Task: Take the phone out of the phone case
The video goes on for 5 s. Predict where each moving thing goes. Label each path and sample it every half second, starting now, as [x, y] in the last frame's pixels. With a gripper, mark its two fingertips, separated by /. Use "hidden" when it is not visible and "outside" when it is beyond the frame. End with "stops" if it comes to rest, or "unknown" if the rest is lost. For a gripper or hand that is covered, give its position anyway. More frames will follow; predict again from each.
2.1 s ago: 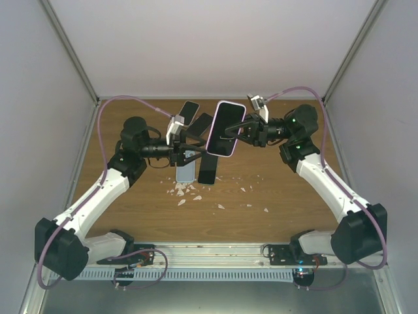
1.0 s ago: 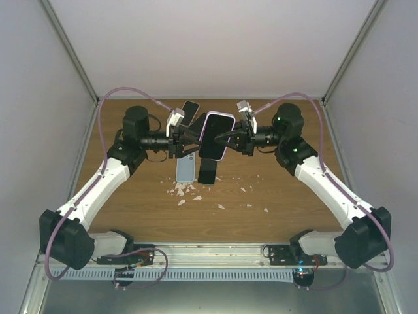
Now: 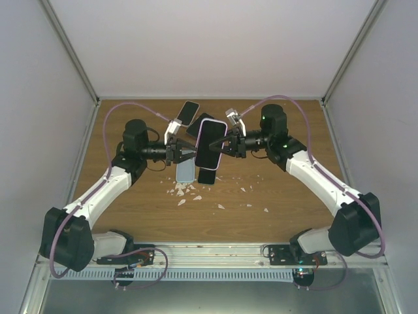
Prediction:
lilac phone case: [211, 145] [201, 133] [194, 131] [189, 133] stops
black phone with magenta edges: [211, 145] [201, 133] [194, 131] [189, 133] [188, 133] stops
robot's left gripper: [201, 151]/[201, 151] [192, 142]/[193, 142] [187, 140]/[188, 140] [184, 143]/[185, 142] [184, 143]/[184, 142] [184, 140]/[184, 140] [183, 140]/[183, 139] [183, 139]/[184, 138] stops
robot's right gripper: [209, 148]/[209, 147] [212, 136]/[218, 125] [197, 138]/[212, 118] [184, 151]/[195, 132] [185, 150]/[193, 134] [186, 145]/[192, 132] [187, 144]/[191, 133] [188, 140]/[190, 133] [191, 138]/[191, 136] [194, 137]/[195, 135] [196, 134]/[197, 132]

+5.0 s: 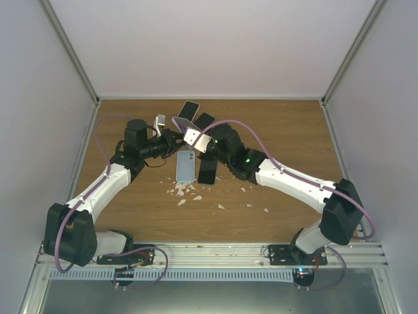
lilac phone case: [187, 131] [187, 129] [189, 138] [181, 142] [166, 153] [159, 162] [158, 166] stops
black phone with magenta edges: [188, 130] [192, 125] [219, 88] [224, 92] [225, 98] [225, 100] [224, 100] [223, 101] [222, 101] [213, 105] [202, 110]
robot's left gripper: [187, 138]/[187, 137] [184, 139]/[185, 138] [182, 148]/[183, 148] [172, 151]/[174, 151] [157, 162]/[158, 161] [149, 171]/[150, 170] [150, 174]/[151, 173] [151, 174]/[152, 173] [143, 174]/[155, 169] [140, 142]/[154, 136] [147, 120]/[156, 114]
robot's right gripper: [196, 134]/[197, 132] [203, 125]/[203, 123] [229, 99]/[230, 98] [236, 104]/[237, 103] [236, 110]/[238, 109] [237, 112]/[238, 110] [236, 112]/[238, 110] [236, 113]/[237, 112] [235, 113]/[236, 112] [234, 108]/[235, 106] [211, 117]/[212, 116]

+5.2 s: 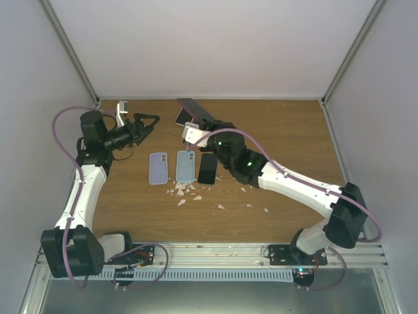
black phone with magenta edges: [197, 113] [180, 119] [169, 124] [168, 126] [167, 126] [174, 126] [185, 132] [196, 138] [208, 143] [218, 150] [232, 160]
robot's left gripper: [152, 127]/[158, 118] [158, 131]/[161, 119] [161, 129]/[163, 122] [162, 126]/[162, 124] [161, 125]/[162, 124] [170, 126]/[170, 125] [188, 133]/[188, 134] [196, 135]/[197, 135] [204, 139]/[204, 140] [202, 131]/[204, 140] [197, 127]/[202, 135]
robot's right gripper: [200, 120]/[201, 118] [182, 132]/[183, 130] [172, 138]/[172, 137] [171, 143]/[171, 140] [174, 156]/[174, 135] [181, 153]/[188, 123] [211, 134]/[222, 115] [216, 148]/[219, 139] [213, 145]/[214, 142] [220, 150]/[220, 149] [239, 162]/[239, 162]

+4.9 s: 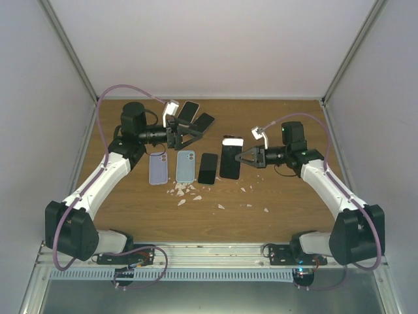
black phone with magenta edges: [231, 158] [233, 171] stops
robot's left gripper: [197, 127]/[202, 135] [196, 127]/[201, 135] [195, 127]/[201, 134] [194, 127]/[201, 133] [192, 126]/[200, 132] [183, 122]/[196, 129] [179, 106]/[197, 112] [178, 106]/[196, 112] [177, 113]/[195, 120] [178, 116]/[193, 121] [170, 116]/[181, 118]
robot's right gripper: [236, 158]/[236, 158] [238, 170]/[238, 170] [236, 170]/[237, 171] [237, 170]/[237, 170] [236, 166]/[240, 171] [239, 159]/[250, 163] [241, 153]/[253, 153] [244, 153]/[257, 150] [246, 154]/[260, 149] stops

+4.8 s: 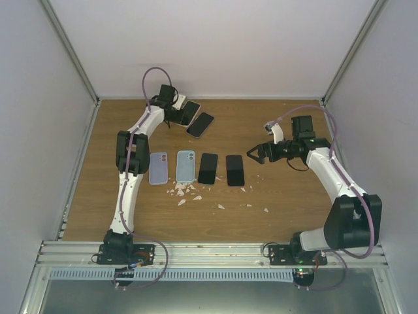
phone in cream case: [188, 114] [188, 114] [188, 114] [188, 114] [188, 114] [188, 114] [188, 114] [188, 114] [188, 114] [187, 114] [170, 118]
robot's left gripper: [175, 116]/[187, 120] [161, 119]/[171, 122] [166, 123]/[181, 128] [174, 122]/[190, 131] [180, 116]/[195, 124] [169, 118]/[179, 122] [154, 128]/[170, 133] [172, 125]/[188, 133] [176, 118]/[192, 126] [177, 116]/[190, 122] [159, 123]/[173, 128]

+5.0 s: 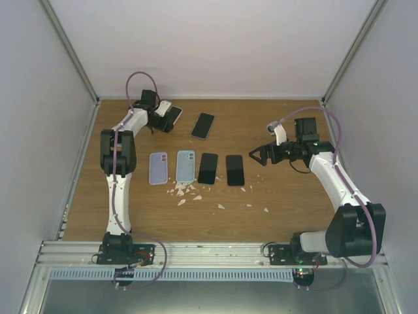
phone in cream case: [170, 118] [130, 141] [123, 143] [122, 145] [123, 148] [141, 143] [168, 135] [196, 129] [205, 126] [217, 124] [222, 134]
robot's left gripper: [158, 123]/[172, 128] [114, 150]/[130, 153] [109, 148]/[127, 152] [112, 145]/[126, 147] [115, 151]/[130, 152] [122, 151]/[137, 151] [155, 136]/[170, 141] [187, 130]/[202, 138] [194, 127]/[209, 137] [194, 124]/[208, 140] [192, 141]/[196, 151]
robot's right gripper: [250, 154]/[265, 148] [250, 154]/[265, 147] [250, 153]/[265, 146] [248, 139]/[262, 132] [245, 113]/[258, 108] [234, 121]/[247, 118] [218, 119]/[229, 121] [206, 121]/[215, 123] [209, 123]/[210, 124] [222, 121]/[222, 121] [228, 131]/[228, 130]

